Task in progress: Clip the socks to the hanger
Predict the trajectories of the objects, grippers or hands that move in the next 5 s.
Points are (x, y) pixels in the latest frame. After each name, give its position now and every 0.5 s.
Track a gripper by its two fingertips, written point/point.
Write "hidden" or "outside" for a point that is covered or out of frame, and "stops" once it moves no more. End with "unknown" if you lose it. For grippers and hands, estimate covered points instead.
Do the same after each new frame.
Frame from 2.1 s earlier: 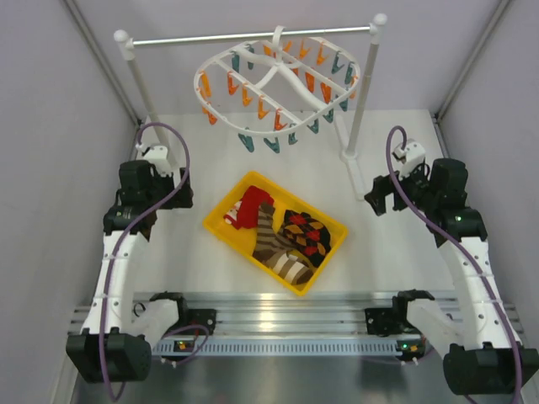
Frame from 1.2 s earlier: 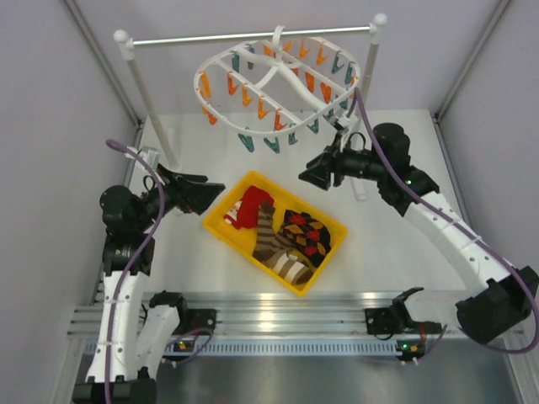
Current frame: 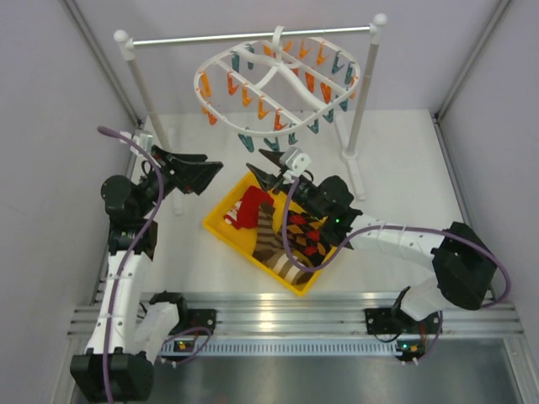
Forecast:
robot's left gripper: (206, 155)/(220, 161) (206, 154)/(221, 161) (210, 154)/(225, 161) (227, 147)/(241, 153) (234, 133)/(248, 140) (241, 129)/(254, 138) (243, 131)/(254, 140) (244, 135)/(254, 140) (247, 133)/(250, 134) stops
robot's right gripper: (247, 162)/(258, 150) (240, 157)/(252, 146) (244, 147)/(256, 138) (245, 141)/(250, 137) (243, 142)/(247, 138) (241, 143)/(245, 139) (241, 143)/(245, 139) (241, 143)/(245, 140) (242, 142)/(246, 139) (251, 166)/(268, 147) (292, 208)/(300, 188)

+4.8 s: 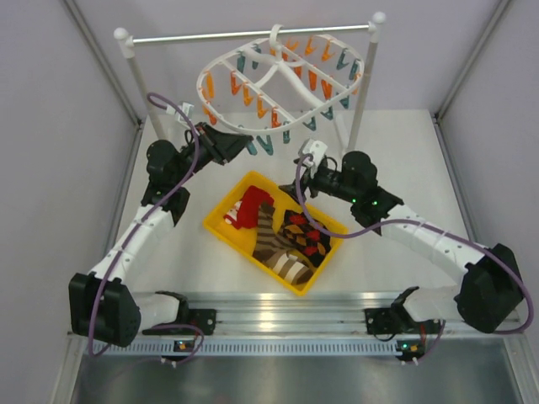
red Santa sock: (249, 208) (249, 208) (249, 208) (249, 208) (248, 209) (241, 223) (239, 221) (239, 221) (239, 221) (241, 217) (250, 203)
red Santa sock: (248, 209) (248, 209) (248, 209) (248, 209) (248, 209) (240, 224) (239, 222) (238, 221) (238, 222) (241, 218) (250, 204)
robot's right gripper: (279, 186)/(294, 162) (300, 230)/(303, 216) (272, 223)/(275, 210) (249, 227)/(250, 209) (245, 223)/(245, 219) (248, 203)/(248, 202) (292, 207)/(294, 201) (249, 239)/(251, 220) (243, 238)/(242, 220) (247, 234)/(246, 233) (258, 186)/(259, 185)

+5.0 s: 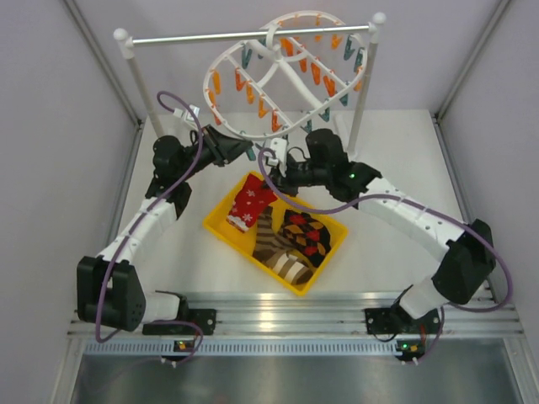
red Santa sock: (251, 202) (281, 226) (280, 230) (280, 230) (280, 230) (280, 229) (279, 219) (284, 217) (279, 200) stops
red Santa sock: (251, 203) (285, 220) (284, 224) stops
robot's right gripper: (262, 186)/(262, 185) (304, 231)/(305, 228) (280, 221)/(279, 202) (253, 230)/(249, 215) (253, 233)/(251, 227) (251, 232)/(251, 231) (252, 195)/(252, 194) (268, 189)/(268, 188) (265, 169)/(266, 168) (264, 170)/(265, 169) (262, 172)/(263, 171)

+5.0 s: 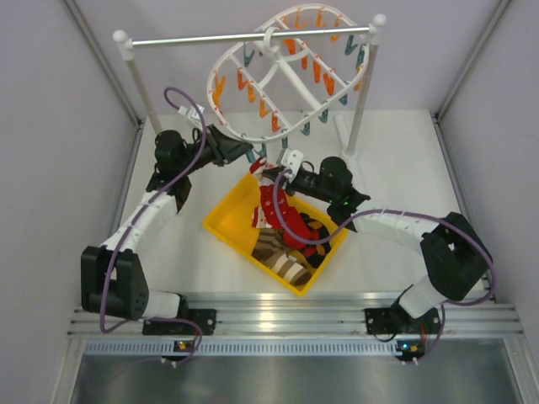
white round clip hanger: (288, 75) (288, 75) (288, 75) (287, 76) (283, 76) (270, 78) (273, 83) stops
red Santa sock: (277, 199) (275, 202) (271, 192) (269, 187) (268, 183) (268, 182) (265, 179) (253, 171) (242, 165) (232, 170) (232, 170)
robot's left gripper: (249, 146)/(251, 145) (249, 145)/(251, 145) (249, 146)/(251, 146) (249, 147)/(252, 146) (248, 146)/(252, 145) (241, 144)/(249, 141) (221, 152)/(232, 148) (203, 165)/(217, 162) (207, 159)/(217, 159) (221, 142)/(229, 144) (220, 140)/(228, 142)
robot's right gripper: (262, 172)/(263, 171) (259, 179)/(260, 179) (260, 170)/(261, 169) (260, 164)/(260, 163) (260, 163)/(260, 162) (260, 163)/(260, 162) (256, 158)/(257, 157) (229, 171)/(231, 166) (251, 171)/(260, 158) (249, 152)/(260, 136) (245, 150)/(254, 136)

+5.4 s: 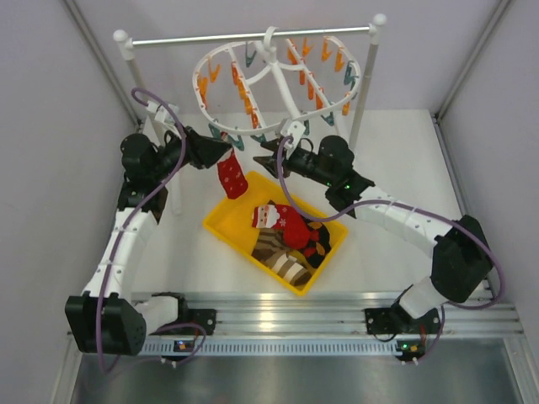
red Santa sock: (231, 169) (237, 167) (242, 167) (242, 165) (241, 167) (239, 169) (238, 170) (237, 168) (233, 167) (229, 164) (227, 159)
robot's left gripper: (223, 141)/(230, 143) (228, 142)/(234, 144) (227, 138)/(232, 139) (226, 133)/(231, 134) (226, 133)/(232, 133) (219, 138)/(224, 139) (228, 146)/(234, 150) (243, 145)/(250, 155) (254, 144)/(258, 159) (254, 140)/(259, 155) (253, 134)/(260, 149)
robot's right gripper: (253, 157)/(260, 145) (244, 160)/(251, 147) (266, 152)/(275, 140) (279, 149)/(290, 135) (270, 148)/(279, 133) (265, 146)/(270, 137) (262, 148)/(269, 136) (262, 148)/(266, 141) (260, 143)/(263, 137) (256, 149)/(258, 143) (257, 148)/(258, 142)

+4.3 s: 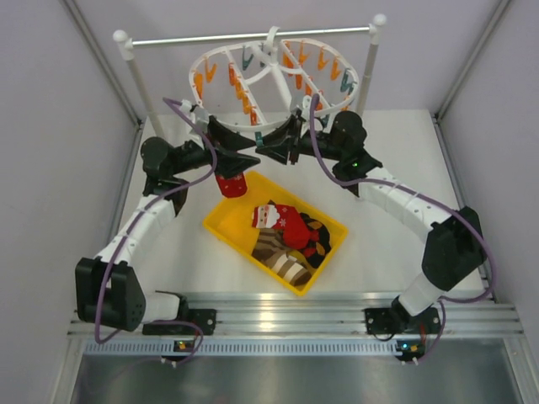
white round clip hanger: (274, 84) (275, 83) (276, 82) (274, 80) (267, 77) (260, 74) (271, 77) stops
red Santa sock: (230, 167) (228, 161) (226, 156) (226, 155) (226, 156) (225, 160) (224, 154) stops
red Santa sock: (283, 224) (283, 224) (283, 224) (283, 224) (283, 224) (283, 224) (283, 224) (283, 224) (283, 224) (282, 221) (285, 196)
robot's left gripper: (256, 142)/(260, 158) (252, 134)/(259, 150) (254, 131)/(262, 144) (255, 126)/(263, 131) (257, 127)/(263, 130) (257, 126)/(260, 127) stops
robot's right gripper: (256, 148)/(258, 141) (257, 149)/(258, 143) (255, 146)/(257, 141) (253, 147)/(255, 142) (251, 144)/(252, 140) (251, 147)/(252, 139) (278, 184)/(284, 172) (259, 218)/(259, 205) (263, 228)/(262, 222) (262, 215)/(262, 215) (274, 170)/(275, 169)

